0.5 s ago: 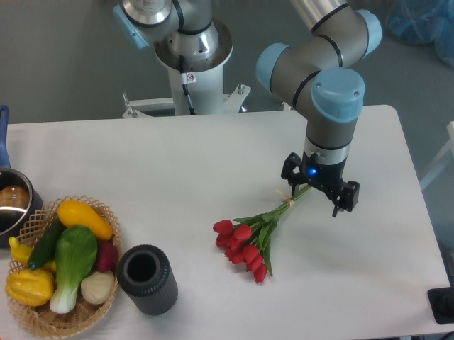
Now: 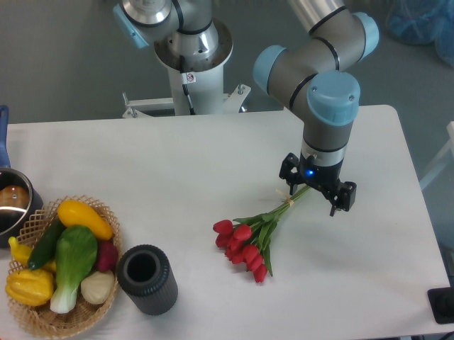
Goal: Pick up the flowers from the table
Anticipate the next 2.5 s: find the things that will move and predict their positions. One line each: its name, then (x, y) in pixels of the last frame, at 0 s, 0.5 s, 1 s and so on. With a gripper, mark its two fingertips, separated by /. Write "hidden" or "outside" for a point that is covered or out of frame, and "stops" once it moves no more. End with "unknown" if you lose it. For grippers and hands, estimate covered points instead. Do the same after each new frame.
bouquet of red tulips: (261, 226) (261, 226) (261, 226) (261, 226) (262, 225) (279, 215)
gripper: (333, 211)/(295, 192) (315, 215)/(280, 197) (284, 224)/(252, 206) (273, 234)/(243, 215) (261, 226)/(261, 226) (281, 214)/(281, 214)

